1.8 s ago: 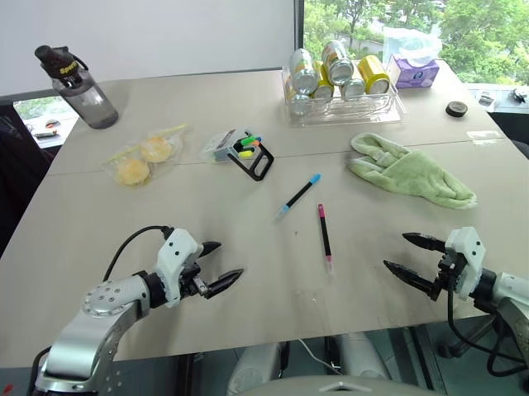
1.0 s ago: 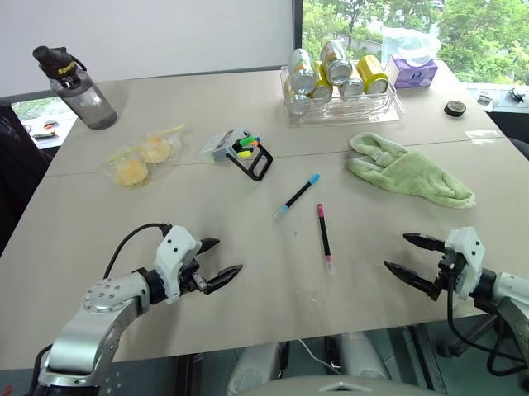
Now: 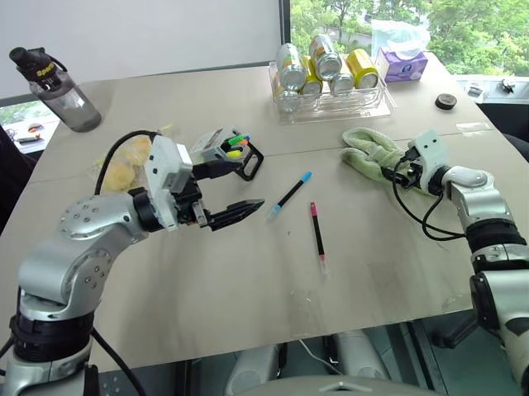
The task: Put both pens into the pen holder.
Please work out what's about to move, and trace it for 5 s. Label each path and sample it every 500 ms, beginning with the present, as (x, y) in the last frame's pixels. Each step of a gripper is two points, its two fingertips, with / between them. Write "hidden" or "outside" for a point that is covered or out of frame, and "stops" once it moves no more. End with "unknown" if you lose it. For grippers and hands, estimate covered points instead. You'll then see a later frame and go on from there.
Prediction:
green towel: (401, 165) (430, 174) (460, 183) (484, 191) stops
pink and black pen: (319, 237) (319, 236) (318, 235) (320, 234) (325, 226) (329, 218) (322, 200) (294, 192) (288, 191) (259, 148) (252, 142)
left gripper: (243, 164)/(264, 200) (244, 162)/(265, 199) (245, 160)/(266, 198) (241, 166)/(262, 203) (240, 169)/(261, 204) (238, 172)/(260, 204) (236, 167)/(263, 185) (266, 163)/(286, 168) (274, 163)/(287, 164) (264, 118)/(273, 124) (272, 114)/(276, 119)
right gripper: (388, 163)/(381, 169) (386, 166)/(375, 176) (384, 169)/(368, 183) (358, 186)/(340, 204) (345, 191)/(332, 203) (332, 195)/(324, 202) (314, 191)/(311, 194) (287, 179)/(282, 184) (286, 179)/(275, 195) (358, 169)/(342, 185) (377, 155)/(364, 174)

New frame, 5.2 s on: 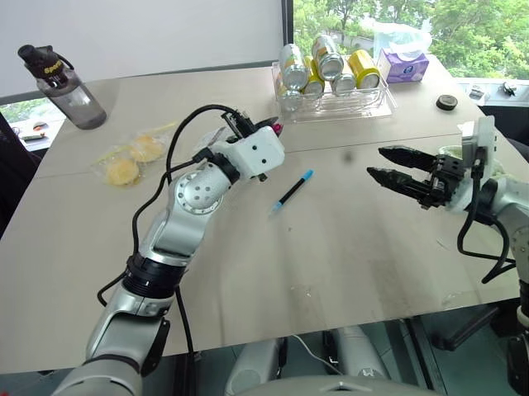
pink and black pen: (252, 144) (246, 150) (232, 146) (231, 144) (231, 144) (231, 144) (217, 146) (217, 146) (217, 146) (216, 146) (208, 148)
blue and black pen: (290, 194) (294, 193) (294, 193) (294, 193) (294, 193) (294, 193) (284, 194) (284, 194) (284, 194) (278, 186) (264, 185)
left gripper: (277, 117)/(279, 122) (269, 129)/(273, 134) (257, 132)/(263, 139) (237, 114)/(268, 152) (225, 112)/(258, 149) (224, 115)/(255, 148) (222, 157)/(245, 191) (193, 199)/(217, 233) (187, 201)/(213, 236) (190, 195)/(214, 231) (190, 194)/(214, 231)
right gripper: (379, 149)/(367, 169) (379, 153)/(369, 172) (378, 152)/(366, 172) (378, 153)/(365, 172) (373, 159)/(361, 178) (362, 168)/(350, 189) (320, 172)/(314, 200) (279, 172)/(278, 205) (283, 181)/(281, 205) (297, 179)/(295, 196) (276, 165)/(273, 186)

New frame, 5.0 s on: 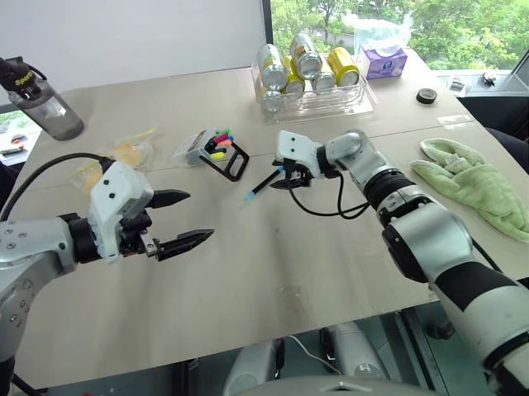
left gripper: (190, 195)/(214, 231) (184, 204)/(209, 237) (182, 205)/(208, 239) (182, 205)/(208, 238) (184, 204)/(209, 237) (188, 202)/(212, 235) (189, 204)/(212, 238) (190, 203)/(213, 236) (192, 201)/(213, 235) (187, 204)/(210, 237) (180, 208)/(205, 240)
right gripper: (273, 163)/(270, 186) (269, 161)/(257, 169) (279, 156)/(267, 164) (285, 165)/(274, 175) (290, 172)/(280, 187) (271, 155)/(259, 165) (271, 172)/(260, 181) (290, 172)/(281, 185) (309, 172)/(301, 189) (291, 166)/(284, 184) (278, 170)/(271, 186)

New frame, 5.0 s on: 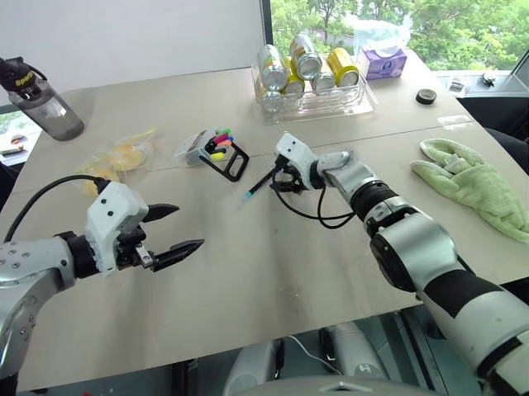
blue and black pen: (260, 183) (259, 183) (260, 183) (260, 183) (263, 183) (262, 183) (262, 185) (264, 191) (269, 193) (279, 195) (269, 179)
left gripper: (179, 208)/(205, 240) (183, 206)/(207, 238) (169, 213)/(197, 244) (162, 215)/(191, 247) (154, 217)/(185, 249) (151, 218)/(184, 249) (148, 215)/(182, 246) (138, 212)/(172, 241) (146, 212)/(178, 242) (160, 213)/(188, 244) (191, 188)/(218, 208)
right gripper: (278, 171)/(270, 186) (286, 159)/(283, 181) (256, 172)/(252, 191) (246, 183)/(240, 203) (250, 186)/(245, 207) (255, 188)/(253, 194) (255, 188)/(253, 195) (255, 186)/(251, 202) (274, 186)/(270, 200) (283, 192)/(282, 197) (273, 177)/(270, 183)

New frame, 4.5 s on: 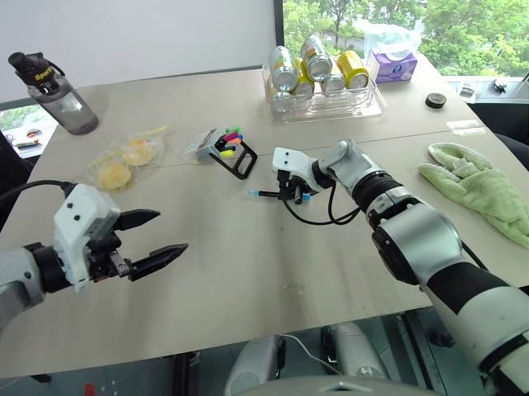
pink and black pen: (217, 146) (216, 146) (216, 146) (216, 146) (218, 145) (222, 144) hidden hidden hidden hidden (230, 143)
blue and black pen: (279, 195) (269, 179) (260, 163) (265, 169) (259, 172) (252, 153) (255, 139) (260, 130) (252, 143) (242, 148) (230, 151)
left gripper: (160, 213)/(188, 244) (191, 188)/(218, 208) (222, 163)/(248, 172) (253, 157)/(271, 164) (262, 148)/(271, 152) (259, 129)/(265, 133) (264, 112)/(270, 117) (275, 101)/(279, 107) (268, 120)/(271, 125) (259, 130)/(264, 135) (249, 120)/(267, 148)
right gripper: (283, 192)/(282, 197) (273, 177)/(270, 183) (263, 163)/(259, 169) (269, 170)/(265, 177) (282, 181)/(273, 193) (320, 175)/(304, 196) (358, 164)/(348, 188) (390, 154)/(383, 179) (392, 153)/(384, 177) (393, 150)/(384, 175) (396, 146)/(385, 172)

